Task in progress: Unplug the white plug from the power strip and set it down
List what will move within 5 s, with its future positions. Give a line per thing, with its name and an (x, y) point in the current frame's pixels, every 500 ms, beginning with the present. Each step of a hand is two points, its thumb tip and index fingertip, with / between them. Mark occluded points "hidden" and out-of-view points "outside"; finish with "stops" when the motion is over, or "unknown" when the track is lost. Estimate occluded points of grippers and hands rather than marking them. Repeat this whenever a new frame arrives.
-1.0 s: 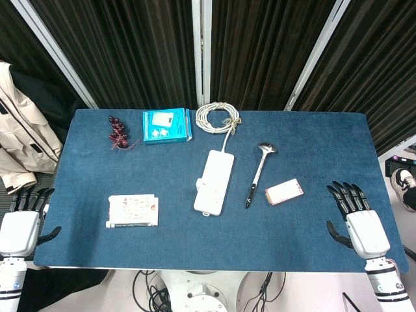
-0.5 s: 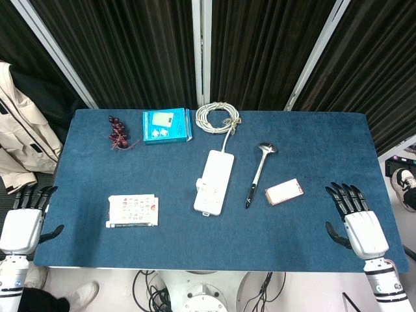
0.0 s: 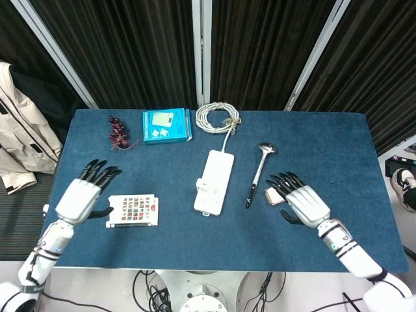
white plug: (202, 185) (202, 185) (202, 185) hidden (202, 185) (202, 185) (202, 184) (200, 181) (194, 175) (171, 171) (165, 170)
left robot hand: (112, 209)/(122, 171) (178, 200)/(198, 169) (191, 202)/(212, 178) (204, 201)/(220, 182) (204, 196)/(217, 183) (205, 194)/(214, 184) (205, 193)/(213, 183) (201, 190)/(210, 179) (195, 183)/(204, 171) (168, 188)/(183, 162) (102, 187)/(102, 151)
right robot hand: (281, 211)/(266, 181) (250, 194)/(229, 170) (246, 194)/(224, 171) (245, 194)/(224, 172) (244, 194)/(223, 172) (244, 195)/(223, 173) (244, 195)/(223, 174) (244, 195)/(224, 174) (245, 196)/(226, 176) (261, 190)/(242, 167) (314, 196)/(306, 164)

